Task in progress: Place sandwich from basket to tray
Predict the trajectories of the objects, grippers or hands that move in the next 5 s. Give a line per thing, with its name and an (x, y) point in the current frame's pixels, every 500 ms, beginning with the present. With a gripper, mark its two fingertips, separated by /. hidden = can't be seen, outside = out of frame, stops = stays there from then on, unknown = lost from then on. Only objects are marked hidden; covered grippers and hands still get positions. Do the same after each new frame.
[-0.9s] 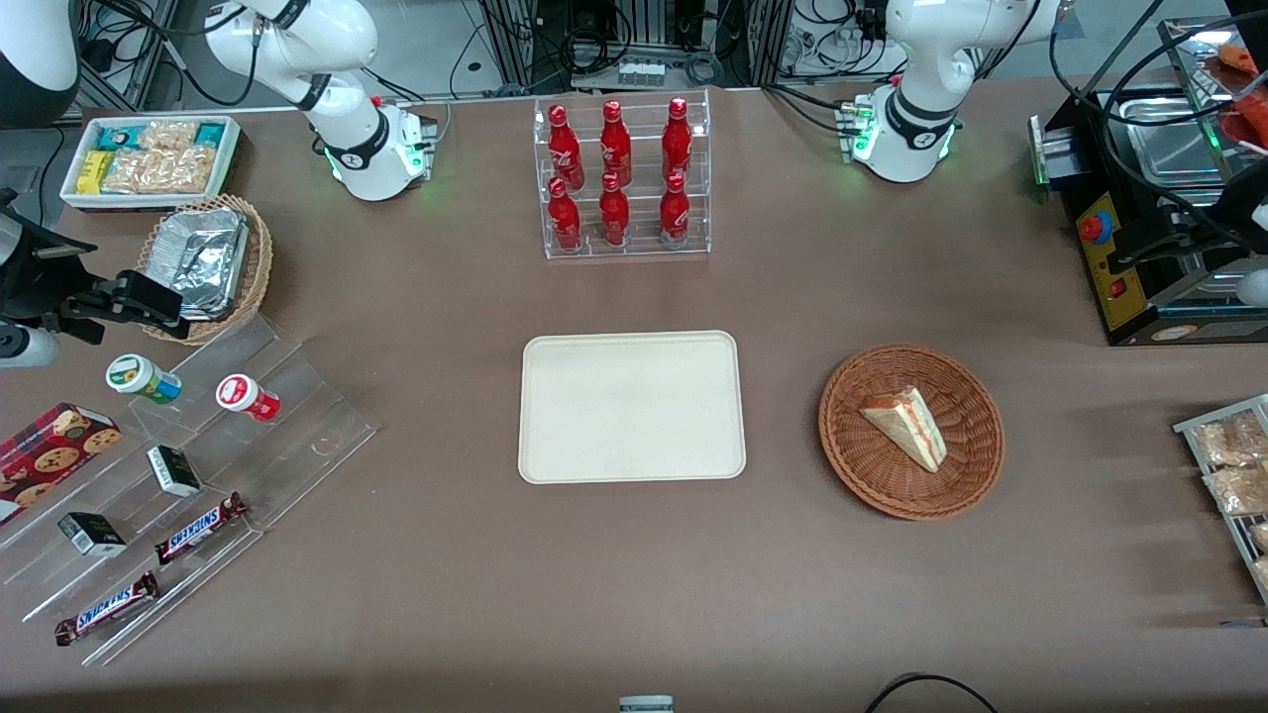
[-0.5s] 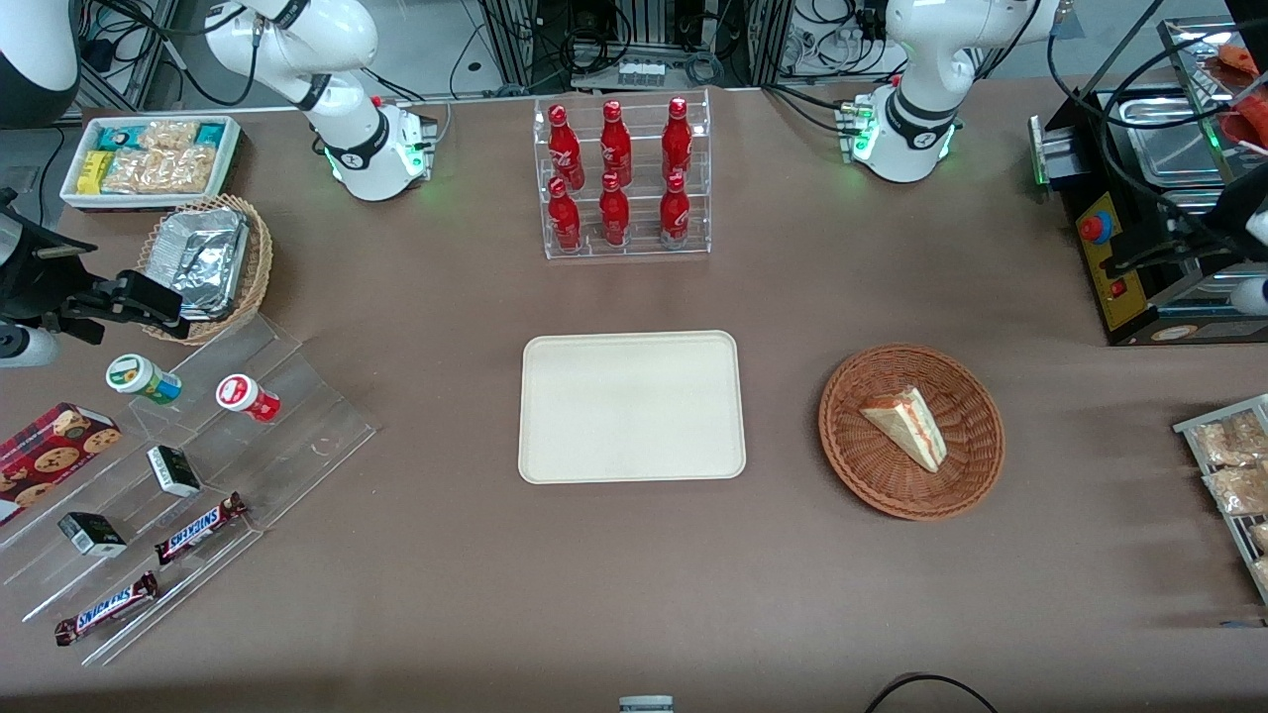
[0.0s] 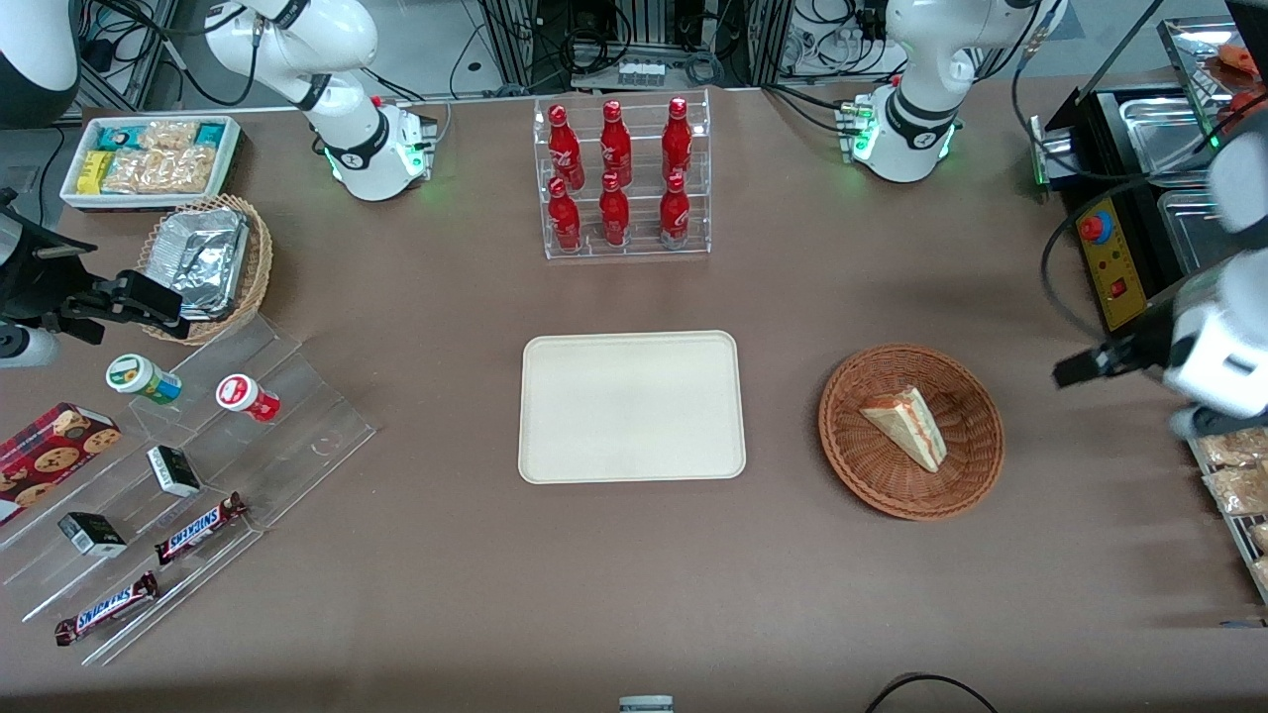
triangular sandwich: (905, 426) (905, 426) (906, 427) (907, 429) (907, 431) (894, 428) (803, 392) (699, 388) (665, 402) (631, 416) (630, 412)
gripper: (1061, 379)/(1130, 360) (957, 445)/(1001, 407) (903, 443)/(940, 406) (900, 434)/(934, 398) (906, 430)/(921, 413) (915, 419)/(920, 414) (796, 367)/(802, 364) (673, 345)/(679, 345) (621, 364)/(626, 364) (624, 393)/(631, 394) (630, 390)/(680, 383)

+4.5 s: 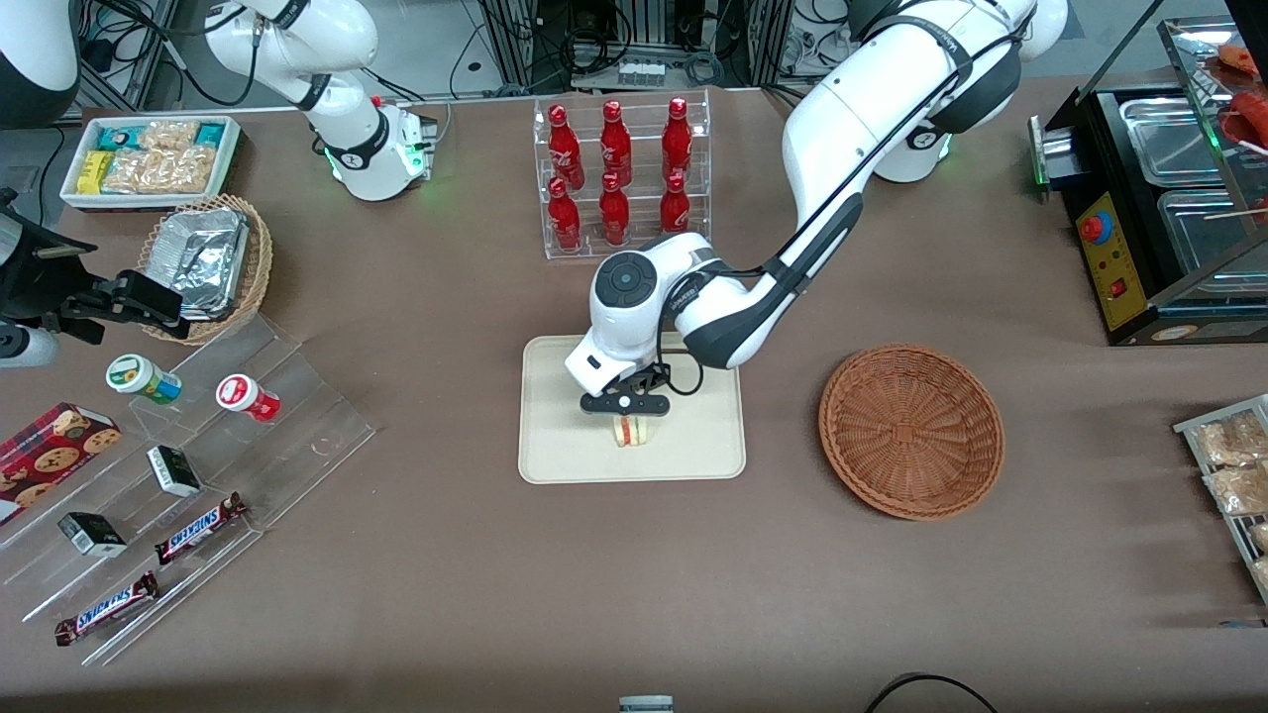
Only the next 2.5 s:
gripper: (623, 393)/(632, 394) (630, 388)/(682, 381) (775, 331)/(846, 304) (954, 321)/(1033, 295) (1087, 286)/(1172, 274) (1120, 260)/(1205, 252)

